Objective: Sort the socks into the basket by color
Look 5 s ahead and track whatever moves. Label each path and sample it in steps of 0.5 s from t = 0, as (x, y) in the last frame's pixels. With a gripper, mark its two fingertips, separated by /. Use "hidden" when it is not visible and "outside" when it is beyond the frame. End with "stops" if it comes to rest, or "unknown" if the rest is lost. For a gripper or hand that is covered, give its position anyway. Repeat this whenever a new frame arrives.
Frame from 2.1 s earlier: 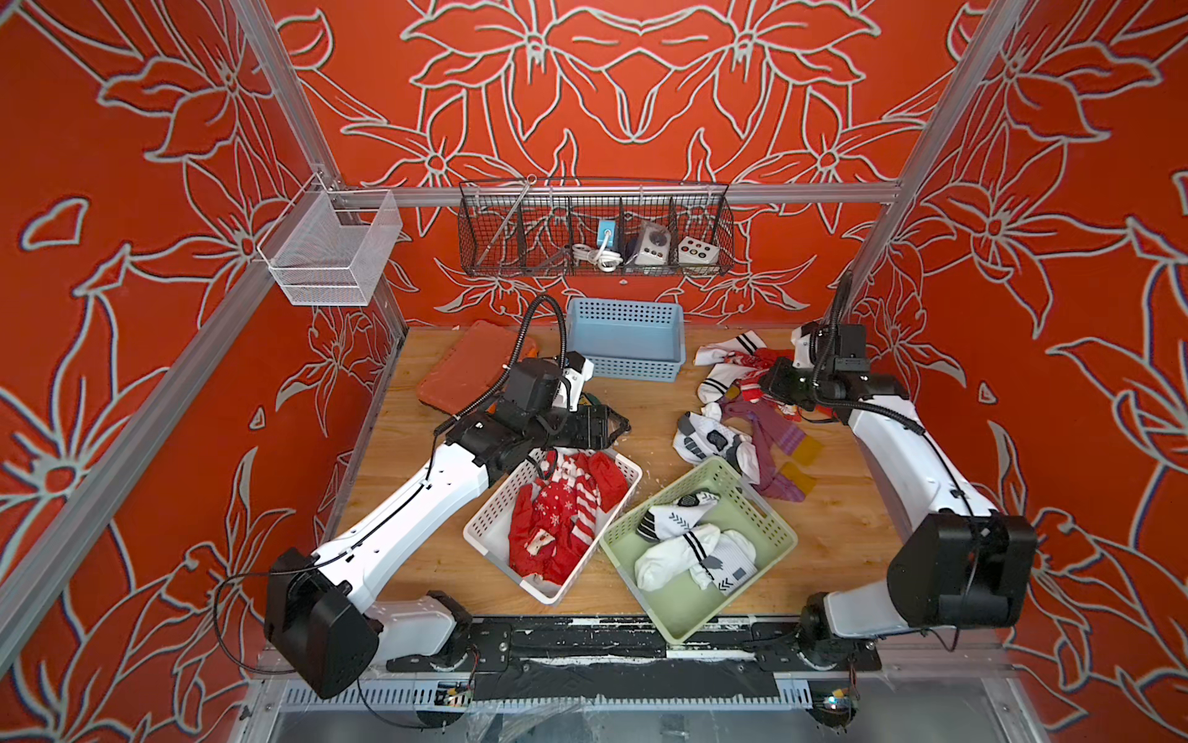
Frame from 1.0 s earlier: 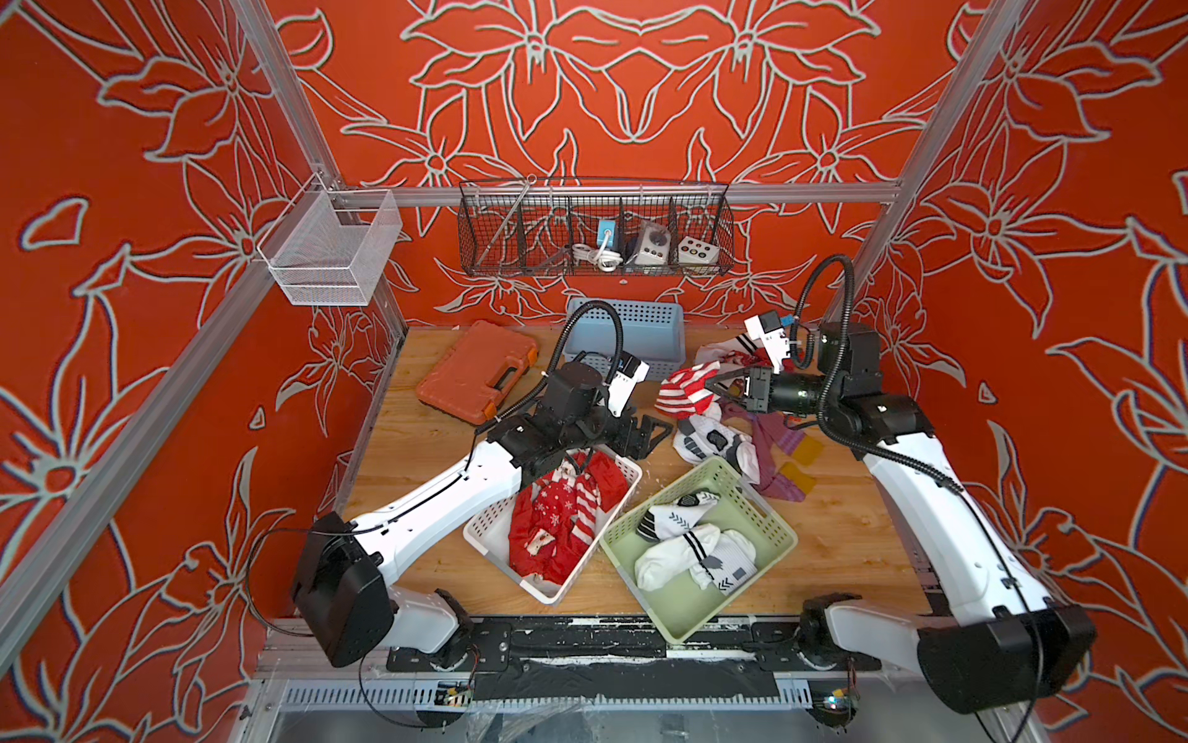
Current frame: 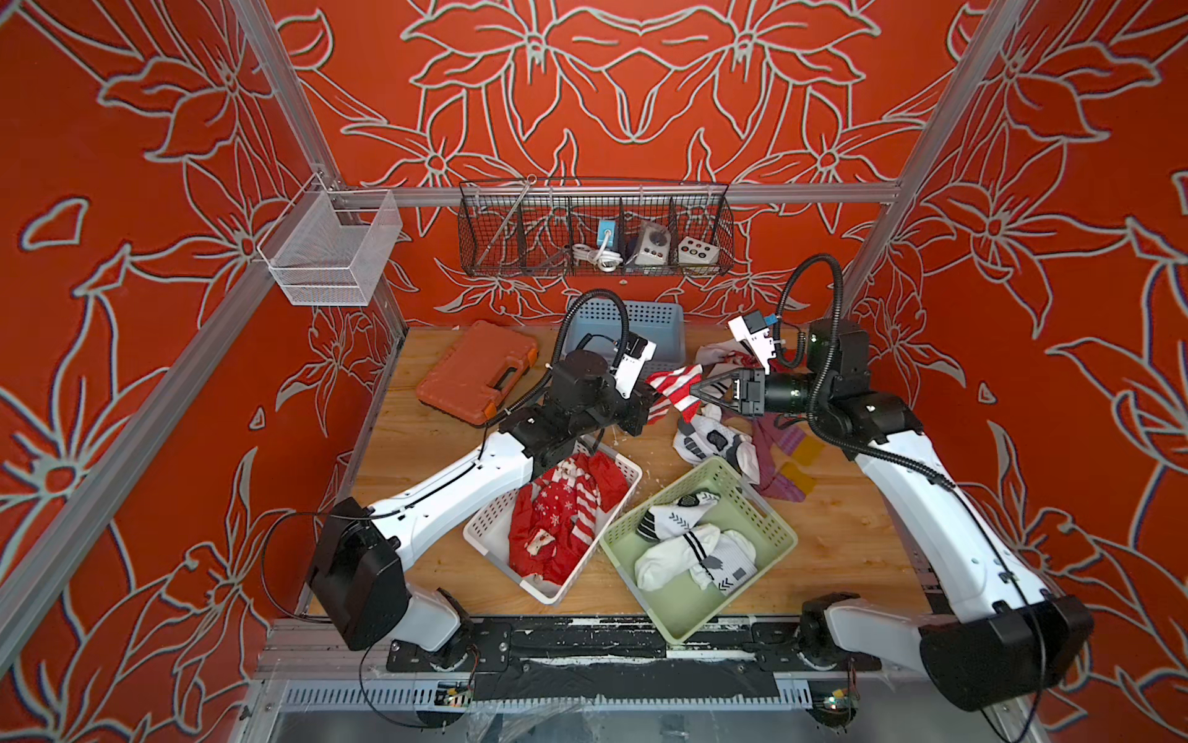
red and white striped sock: (672, 392) (627, 409) (553, 499) (532, 530) (530, 531) (530, 526) (530, 517) stops
left gripper: (659, 394)/(653, 403) (620, 420)/(614, 427) (565, 489)/(557, 500) (555, 506)/(543, 519) (554, 497)/(541, 511) (558, 481)/(546, 496) (582, 449)/(571, 466) (601, 421)/(591, 439) (603, 416)/(594, 435) stops
right gripper: (692, 386)/(698, 396) (681, 375)/(692, 390) (692, 358)/(705, 372) (715, 353)/(728, 368) (748, 351)/(759, 367) (784, 350)/(794, 366) (809, 363)/(820, 380) (817, 382)/(830, 399) (822, 389)/(832, 401) (824, 391)/(830, 398) (813, 368)/(818, 373)

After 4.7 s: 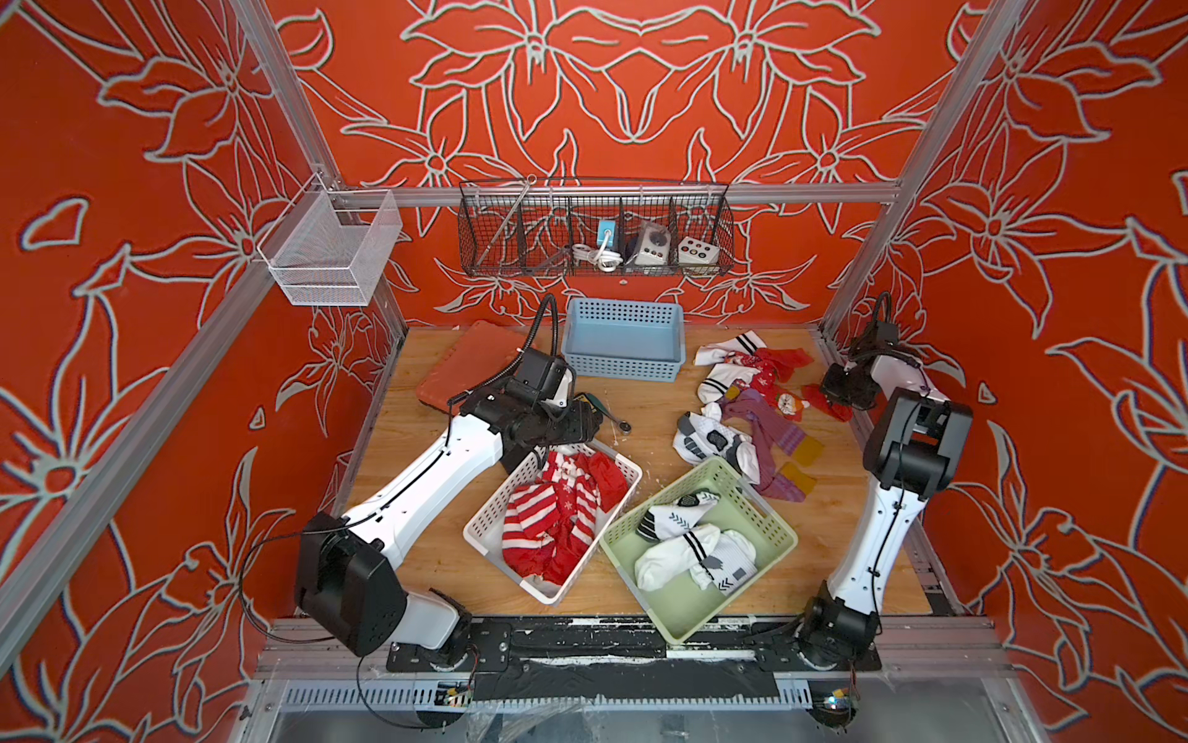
red Santa sock: (813, 401) (798, 381) (753, 366) (692, 371) (647, 403) (633, 407) (605, 437) (570, 480) (552, 501) (551, 502) (540, 511)
left gripper: (603, 416)/(594, 435) (613, 411)/(603, 427) (630, 400)/(615, 418) (651, 387)/(630, 410) (654, 376)/(638, 398) (639, 383)/(633, 390) (620, 390)/(614, 399) (586, 445)/(579, 453) (575, 476)/(564, 484) (592, 472)/(566, 492) (598, 453)/(583, 468)
right gripper: (824, 390)/(830, 396) (806, 353)/(809, 358) (753, 342)/(756, 349) (701, 351)/(703, 357) (656, 379)/(658, 384) (650, 386)/(655, 398) (635, 383)/(651, 399) (649, 376)/(665, 393) (667, 375)/(683, 391) (687, 386)/(702, 399) (678, 409)/(698, 418)

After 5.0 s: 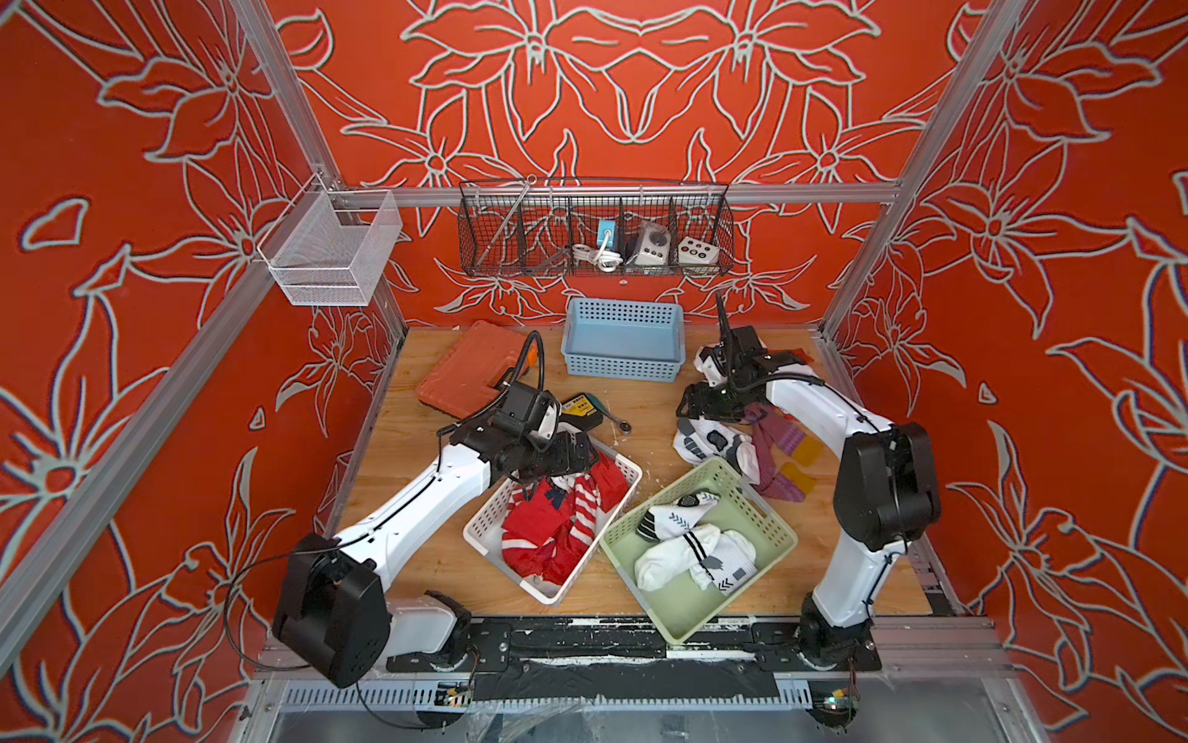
white sock with gray patches: (709, 440) (709, 444) (707, 433) (712, 417) (717, 412) (726, 438) (718, 473) (710, 509) (704, 537) stops
left gripper: (598, 453)/(583, 468) (598, 438)/(585, 455) (600, 435)/(587, 451) (606, 424)/(593, 441) (617, 410)/(604, 429) (628, 409)/(613, 428) (630, 413)/(616, 431) (633, 417)/(618, 434) (639, 427)/(624, 443) (662, 461)/(644, 475) (683, 505)/(654, 527)
right gripper: (678, 409)/(698, 418) (685, 427)/(700, 431) (683, 407)/(691, 412) (703, 388)/(709, 394) (725, 376)/(729, 383) (734, 401)/(738, 409) (717, 440)/(725, 450) (700, 478)/(712, 491) (691, 499)/(706, 514) (709, 448)/(726, 466) (728, 400)/(741, 417)

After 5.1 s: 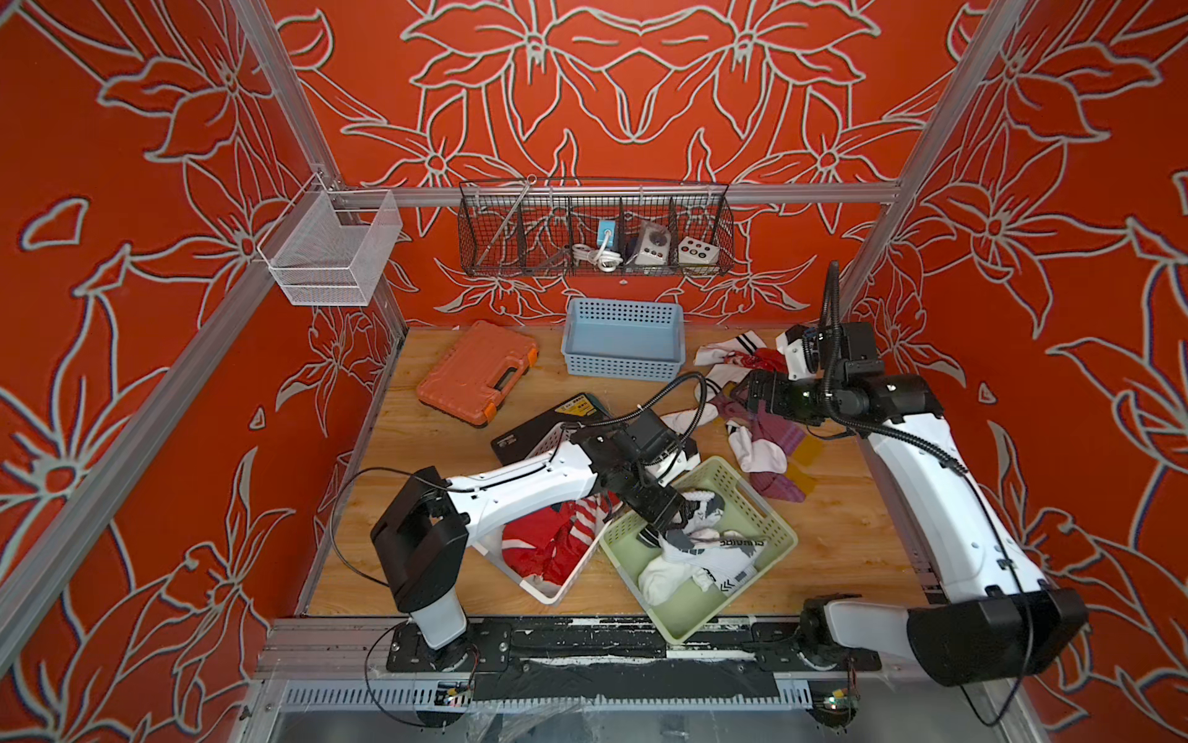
plain white sock: (757, 450) (757, 450) (757, 450) (757, 450) (757, 450) (757, 451) (760, 442) (759, 431) (755, 426) (746, 440) (736, 470)
left gripper: (687, 515)/(655, 539) (672, 567)/(659, 585) (677, 563)/(660, 582) (679, 534)/(654, 557) (655, 484)/(633, 505) (632, 452)/(615, 471) (631, 441)/(614, 460) (639, 435)/(621, 453) (647, 431)/(628, 447) stops
right gripper: (731, 390)/(744, 407) (733, 377)/(746, 394) (731, 377)/(745, 394) (732, 390)/(748, 405) (732, 415)/(752, 427) (737, 431)/(751, 439) (744, 420)/(751, 426) (753, 407)/(758, 413) (762, 402)/(765, 410) (755, 413)/(758, 420) (743, 445)/(747, 452)

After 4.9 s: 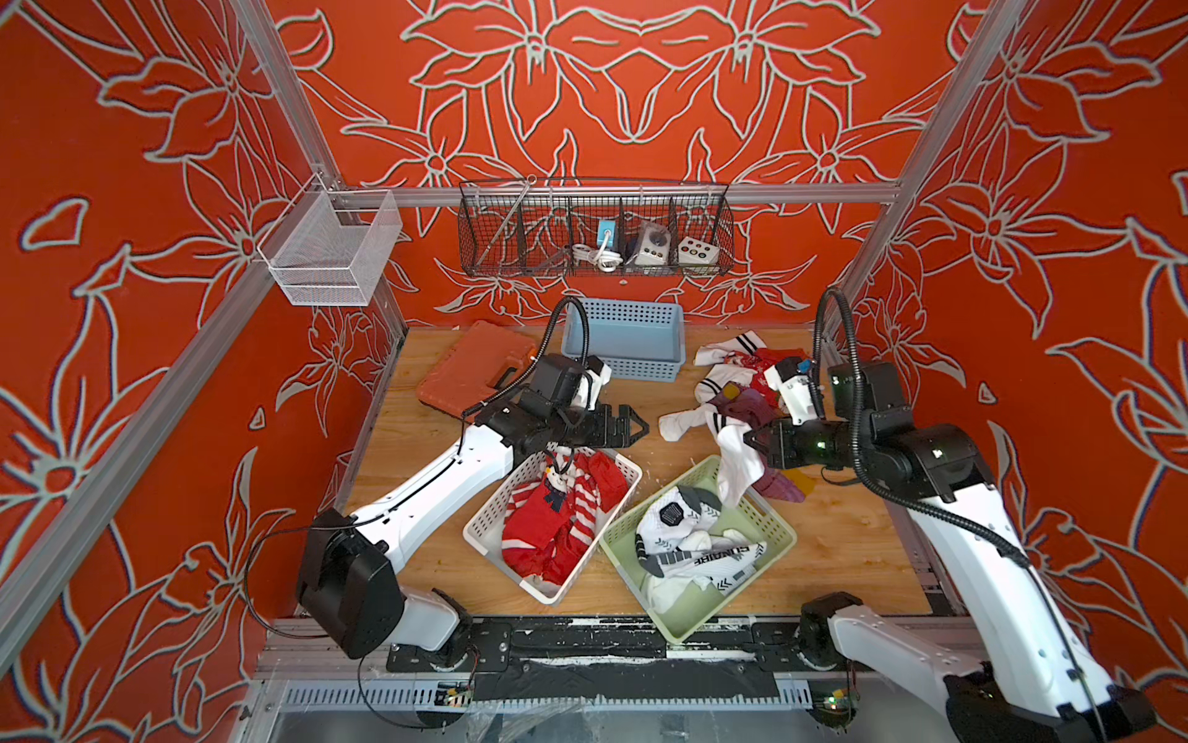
plain white sock: (737, 461) (733, 507) (727, 519) (721, 532) stops
left gripper: (650, 427)/(631, 444) (653, 420)/(635, 437) (653, 420)/(634, 437) (652, 420)/(633, 438) (651, 420)/(633, 438) (650, 425)/(632, 443) (660, 425)/(642, 442) (680, 418)/(663, 435) (687, 418)/(670, 433) (691, 418)/(672, 431) (682, 424)/(671, 432)
right gripper: (744, 437)/(748, 444) (735, 479)/(741, 487) (730, 482)/(734, 496) (726, 485)/(727, 505) (722, 468)/(722, 489) (721, 448)/(722, 469) (726, 441)/(730, 462) (735, 436)/(741, 456) (739, 431)/(746, 451) stops

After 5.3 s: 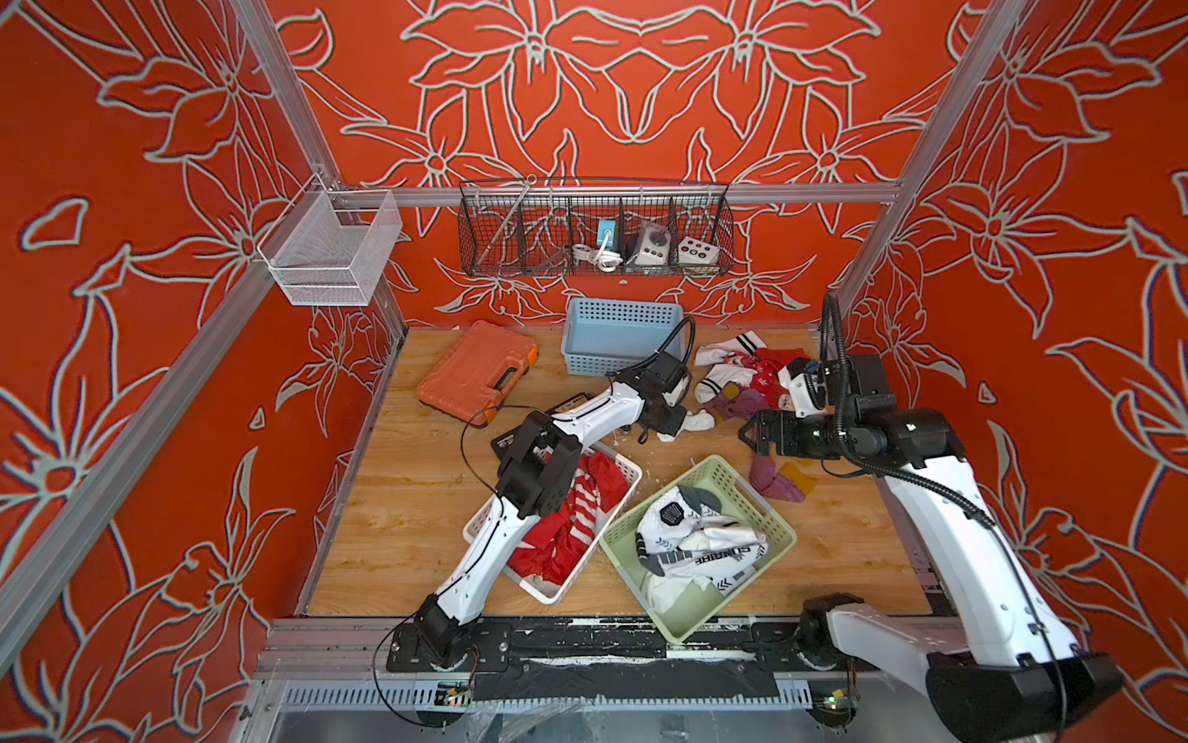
short white sock: (685, 424) (702, 398) (703, 450) (698, 477) (690, 498) (683, 518) stops
left gripper: (678, 427)/(670, 433) (685, 401)/(678, 407) (682, 446)/(674, 453) (684, 463)/(671, 473) (687, 473)/(668, 486) (691, 483)/(665, 500) (657, 438)/(635, 456) (639, 423)/(621, 442) (626, 416)/(611, 435) (622, 388)/(607, 407) (620, 377)/(607, 388)
right gripper: (741, 429)/(748, 450) (739, 429)/(746, 450) (737, 428)/(746, 448) (737, 425)/(747, 444) (738, 421)/(749, 439) (739, 418)/(750, 435) (731, 393)/(745, 410) (731, 406)/(751, 421) (733, 429)/(759, 440) (742, 438)/(754, 444) (731, 407)/(739, 414)

